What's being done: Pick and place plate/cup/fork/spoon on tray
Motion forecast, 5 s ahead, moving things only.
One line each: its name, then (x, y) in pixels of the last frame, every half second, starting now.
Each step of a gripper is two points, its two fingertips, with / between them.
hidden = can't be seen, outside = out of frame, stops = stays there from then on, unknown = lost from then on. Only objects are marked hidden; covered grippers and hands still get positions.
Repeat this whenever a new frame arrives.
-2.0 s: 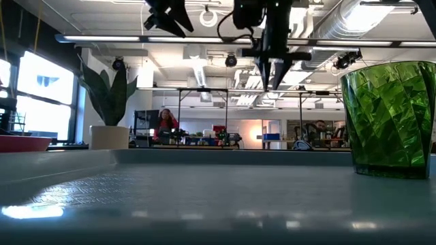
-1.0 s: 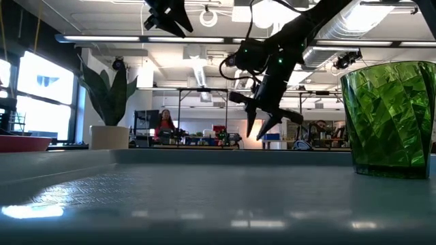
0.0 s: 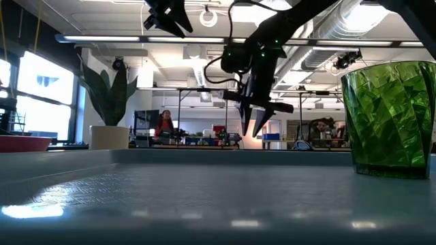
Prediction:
robot's left gripper: (185, 37)/(192, 33) (185, 37)/(191, 33) (185, 37)/(191, 33) (185, 38)/(191, 33) (185, 38)/(191, 33) (182, 41)/(188, 36) (173, 48)/(181, 44) (179, 59)/(189, 54) (188, 89)/(198, 86) (202, 109)/(214, 106) (215, 125)/(227, 122)
robot's right gripper: (244, 136)/(252, 137) (248, 142)/(256, 142) (251, 158)/(259, 158) (241, 158)/(250, 159) (234, 157)/(242, 159) (231, 127)/(238, 129) (243, 94)/(250, 95) (251, 55)/(257, 55) (265, 53)/(271, 53) stops

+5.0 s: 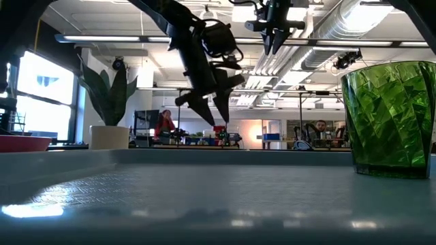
spoon with wooden handle: hidden hidden hidden hidden hidden hidden (205, 137) (186, 120) (164, 103) (137, 90) (107, 102)
robot's left gripper: (215, 125)/(227, 122) (215, 147)/(227, 147) (215, 156)/(228, 156) (215, 158)/(223, 159) (217, 159)/(220, 160) (212, 150)/(215, 149) (200, 139)/(203, 139) (188, 119)/(192, 118) (162, 104)/(167, 104) (140, 89)/(147, 88) (102, 103)/(111, 101)
robot's right gripper: (267, 55)/(273, 54) (267, 55)/(273, 54) (267, 55)/(272, 55) (266, 55)/(272, 55) (266, 55)/(272, 55) (266, 55)/(272, 55) (265, 54)/(270, 54) (264, 55)/(269, 54) (262, 54)/(267, 54) (261, 53)/(266, 53) (257, 48)/(263, 49)

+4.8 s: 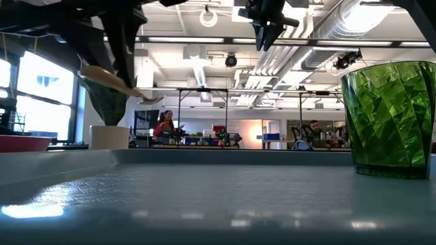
spoon with wooden handle: (117, 84) (91, 129) (66, 166) (60, 176) (59, 177) stops
robot's left gripper: (121, 91)/(129, 89) (87, 122)/(97, 120) (70, 173)/(82, 171) (58, 183)/(78, 180) (49, 186)/(81, 181) (46, 185)/(79, 181) (48, 183)/(80, 180) (47, 169)/(77, 166) (67, 138)/(95, 135) (96, 77)/(115, 74) (101, 32)/(113, 28)

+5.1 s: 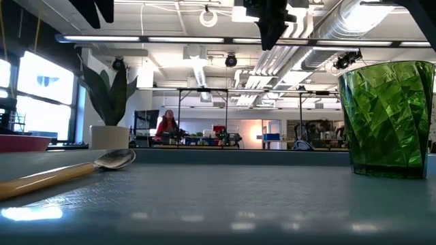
robot's left gripper: (101, 29)/(111, 24) (90, 35)/(92, 32) (91, 40)/(84, 35) (55, 37)/(46, 32) (25, 60)/(10, 55) (26, 79)/(9, 75) (22, 101)/(5, 98) (19, 123)/(1, 121) (20, 137)/outside (18, 156)/outside (8, 157)/(5, 157)
robot's right gripper: (264, 50)/(268, 49) (263, 51)/(267, 51) (257, 45)/(262, 47) (251, 30)/(258, 35) (250, 23)/(257, 28) stops

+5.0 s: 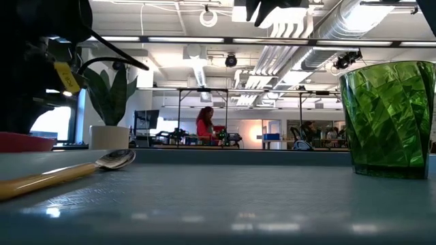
red plate: (16, 144) (17, 138) (17, 133) (27, 91) (60, 46) (114, 22) (189, 30) (209, 52) (229, 73) (249, 95) (264, 103)
green faceted cup: (388, 118) (390, 118) (392, 118) (392, 118) (392, 118) (392, 118) (392, 118) (393, 119) (395, 119) (396, 119) (400, 120)
robot's left gripper: (8, 157)/(5, 157) (7, 148)/(7, 148) (3, 128)/(3, 128) (17, 104)/(16, 104) (49, 91)/(49, 91) (115, 63)/(115, 63) (158, 66)/(158, 66) (183, 82)/(183, 82) (183, 98)/(183, 98) (182, 104)/(182, 104) (187, 125)/(187, 125)
robot's right gripper: (250, 21)/(257, 26) (250, 21)/(257, 26) (250, 21)/(257, 26) (250, 20)/(257, 25) (250, 20)/(257, 25) (253, 26)/(260, 30) (261, 26)/(266, 30) (263, 30)/(269, 34) stops

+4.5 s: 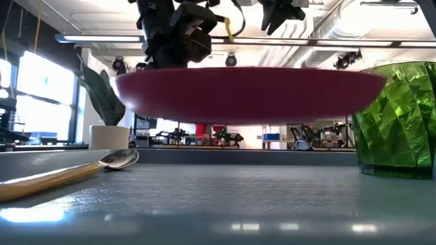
red plate: (249, 95) (264, 103) (279, 110) (301, 118) (307, 165) (312, 165) stops
green faceted cup: (396, 119) (400, 120) (404, 120) (407, 120) (411, 122) stops
robot's left gripper: (182, 104)/(182, 104) (187, 125)/(187, 125) (191, 125)/(191, 125) (193, 133)/(193, 133) (191, 154)/(191, 154) (193, 155)/(197, 153) (193, 153)/(200, 149) (188, 153)/(195, 149) (190, 142)/(196, 138) (185, 101)/(189, 96) (161, 72)/(163, 68)
robot's right gripper: (264, 31)/(269, 35) (264, 31)/(269, 35) (264, 31)/(269, 35) (264, 31)/(268, 35) (264, 31)/(268, 35) (264, 31)/(268, 35) (264, 31)/(268, 35) (264, 31)/(269, 35) (264, 31)/(269, 35) (261, 24)/(266, 29) outside/(266, 2)

